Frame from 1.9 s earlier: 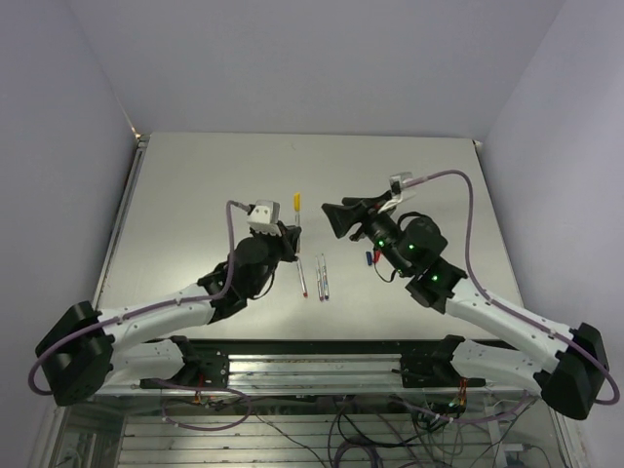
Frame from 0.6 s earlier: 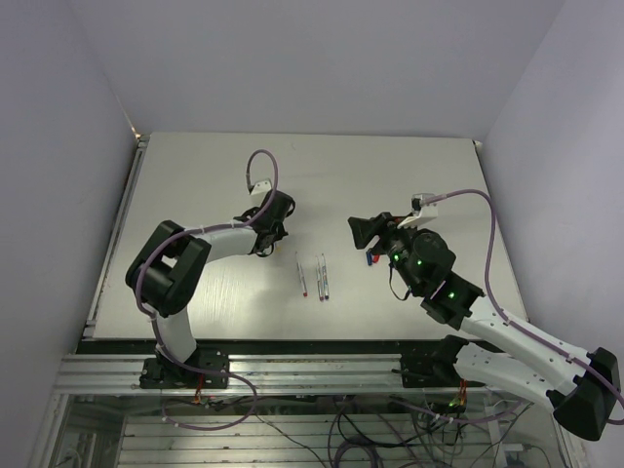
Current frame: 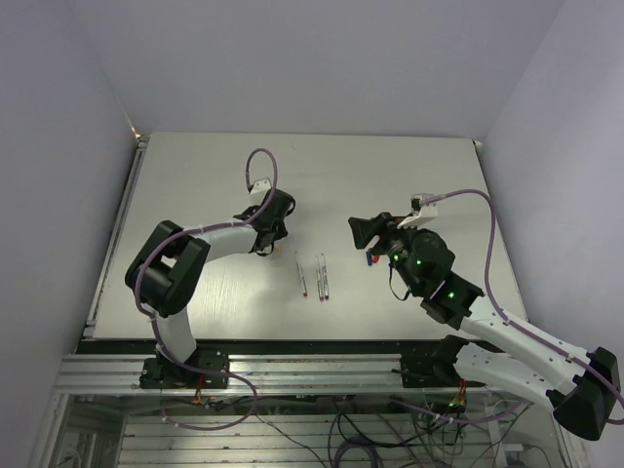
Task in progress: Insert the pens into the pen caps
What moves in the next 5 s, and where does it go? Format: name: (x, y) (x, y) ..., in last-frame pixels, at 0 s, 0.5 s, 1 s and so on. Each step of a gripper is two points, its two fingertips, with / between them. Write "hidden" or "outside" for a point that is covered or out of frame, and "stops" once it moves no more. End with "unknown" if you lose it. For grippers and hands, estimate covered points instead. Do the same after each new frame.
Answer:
robot's left gripper: (269, 231)/(278, 229) (286, 184)/(295, 181) (298, 142)/(311, 135) (286, 137)/(299, 130) (290, 141)/(303, 133) (287, 142)/(300, 134) (271, 166)/(280, 162) (276, 220)/(293, 218) (286, 253)/(307, 253) (290, 266)/(307, 267) (290, 270)/(306, 272)
robot's right gripper: (351, 218)/(371, 218) (354, 216)/(374, 216) (375, 210)/(396, 216) (408, 217)/(428, 228) (401, 219)/(421, 229) (397, 219)/(417, 229) (397, 218)/(417, 228) (399, 223)/(428, 236) (411, 233)/(437, 248) (413, 241)/(438, 256) (412, 243)/(436, 258)

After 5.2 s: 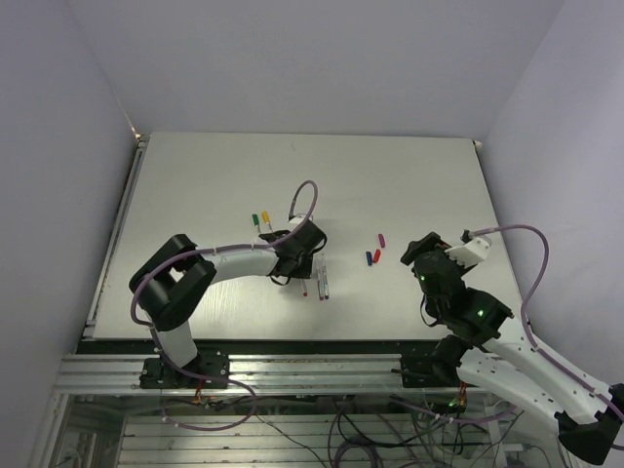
white pen with red end: (301, 274) (297, 275) (294, 276) (292, 277) (288, 274) (290, 270) (291, 274) stops
robot's left gripper: (289, 271)/(304, 273) (288, 275)/(300, 278) (296, 275)/(296, 275) (296, 276)/(296, 276) (291, 268)/(291, 268) (291, 269)/(291, 269) (293, 274)/(293, 274) stops
robot's right gripper: (413, 242)/(437, 257) (411, 240)/(434, 255) (412, 240)/(435, 255) (407, 241)/(429, 253) (405, 240)/(422, 249) (393, 253)/(398, 254) (380, 248)/(389, 251) (375, 246)/(386, 249) (375, 250)/(385, 253) (375, 255)/(384, 257) (377, 255)/(384, 257)

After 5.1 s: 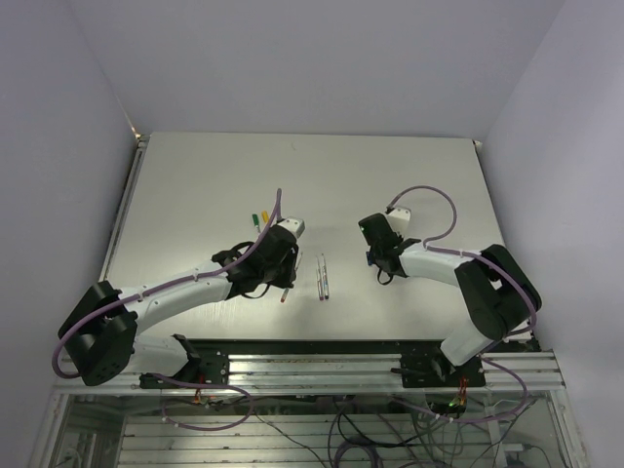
white pen with red end: (292, 277) (293, 276) (305, 269) (321, 262) (334, 258) (338, 255) (338, 254) (337, 254) (335, 256) (331, 259) (327, 261)
red pen cap: hidden hidden (371, 235) (366, 227) (359, 212) (352, 215) (348, 218) (347, 220) (341, 228) (334, 235) (330, 237)
robot's left gripper: (294, 277)/(294, 277) (294, 277)/(294, 277) (305, 269)/(305, 269) (328, 258)/(328, 258) (338, 257)/(338, 257) (340, 257)/(340, 257) (340, 257)/(340, 257) (338, 257)/(338, 257) (337, 255)/(337, 255) (331, 258)/(331, 258) (328, 257)/(328, 257)
robot's right gripper: (377, 254)/(383, 255) (377, 255)/(380, 256) (378, 230)/(380, 231) (366, 210)/(368, 210) (361, 204)/(362, 204) (355, 210)/(356, 210) (350, 212)/(350, 212) (348, 216)/(349, 216) (341, 224)/(341, 224) (333, 232)/(334, 232) (329, 234)/(331, 234)

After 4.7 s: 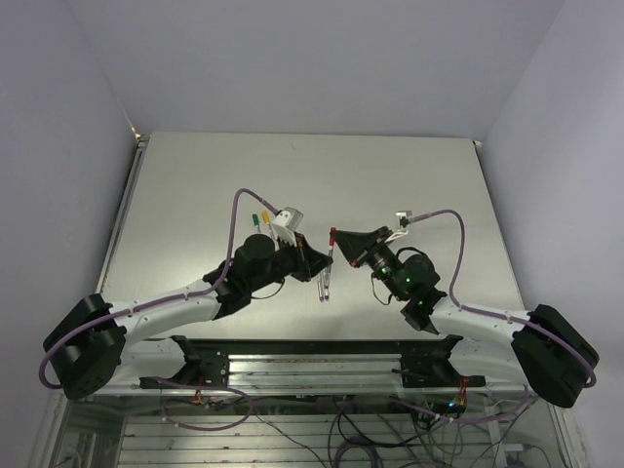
white pen with red end: (329, 261) (325, 261) (321, 256) (311, 249) (300, 237) (291, 227) (288, 225) (291, 225) hidden (291, 225) (291, 225)
red pen cap: (332, 236) (327, 238) (322, 232) (310, 227) (299, 217) hidden hidden hidden hidden (287, 209) (287, 209)
robot's left gripper: (330, 257)/(330, 257) (325, 257)/(325, 257) (321, 255)/(321, 255) (312, 252)/(312, 252) (299, 232)/(299, 232) (290, 222)/(290, 222) (282, 223)/(286, 222) (281, 223)/(285, 222) (294, 220)/(299, 220) (310, 258)/(315, 259) (313, 273)/(324, 276)
robot's right gripper: (332, 232)/(334, 232) (326, 236)/(328, 235) (322, 233)/(324, 232) (327, 218)/(341, 215) (353, 229)/(371, 230) (362, 239)/(380, 241) (362, 242)/(380, 245) (362, 243)/(381, 245) (372, 239)/(395, 247) (398, 232)/(419, 245) (397, 236)/(418, 249)

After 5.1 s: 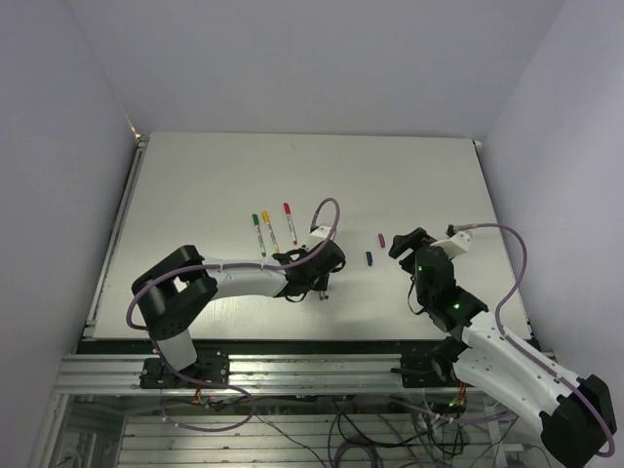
white pen with purple end: (319, 279) (318, 279) (319, 279) (319, 278) (314, 280) (306, 285) (308, 286) (310, 286) (310, 285) (314, 282) (333, 271)
purple pen cap: (381, 241) (381, 241) (381, 241) (381, 241) (381, 241) (381, 241) (381, 241) hidden hidden hidden (379, 222)
robot's left gripper: (313, 276)/(323, 278) (313, 279)/(323, 282) (313, 279)/(321, 281) (316, 280)/(316, 280) (311, 281)/(311, 281) (304, 284)/(304, 284) (308, 285)/(308, 285) (311, 284)/(311, 284) (311, 284)/(311, 284) (313, 283)/(313, 283) (337, 268)/(337, 268)
robot's right gripper: (397, 236)/(417, 249) (396, 237)/(416, 250) (396, 237)/(416, 249) (399, 237)/(417, 250) (399, 240)/(415, 250) (397, 238)/(412, 243) (378, 233)/(393, 234) (375, 240)/(390, 241) (380, 237)/(386, 237) (379, 235)/(381, 235) (382, 216)/(384, 216)

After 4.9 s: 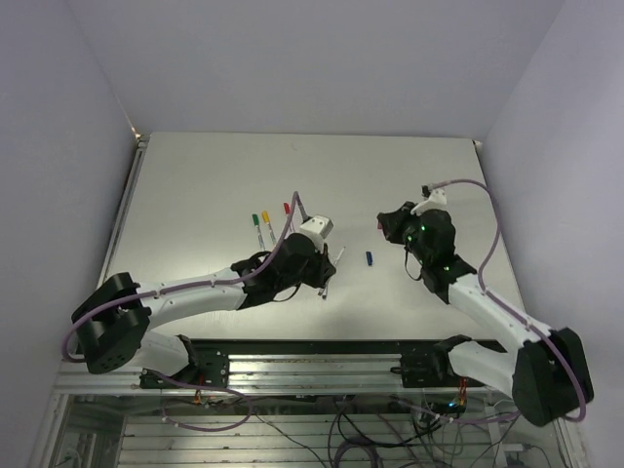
white pen with purple end: (331, 271) (345, 268) (351, 263) (351, 261) (352, 259) (353, 257) (352, 258) (350, 261) (348, 263) (339, 259) (333, 258)
purple pen cap: (380, 222) (372, 220) (368, 221) (368, 221) (368, 223) (367, 224) (365, 224) (357, 229) (350, 233) (345, 234) (339, 235)
robot's left gripper: (334, 269)/(334, 269) (351, 267)/(351, 267) (351, 263)/(351, 263) (351, 261)/(351, 261) (352, 259)/(352, 259) (352, 259)/(352, 259) (352, 258)/(352, 258) (350, 259)/(350, 259) (347, 266)/(347, 266) (340, 256)/(340, 256) (332, 252)/(332, 252)
robot's right gripper: (381, 216)/(383, 216) (376, 209)/(377, 210) (369, 216)/(370, 216) (370, 216)/(371, 216) (369, 219)/(370, 218) (370, 218)/(370, 218) (368, 218)/(369, 218) (365, 220)/(366, 219) (350, 229)/(351, 229) (347, 230)/(348, 229) (339, 230)/(340, 230)

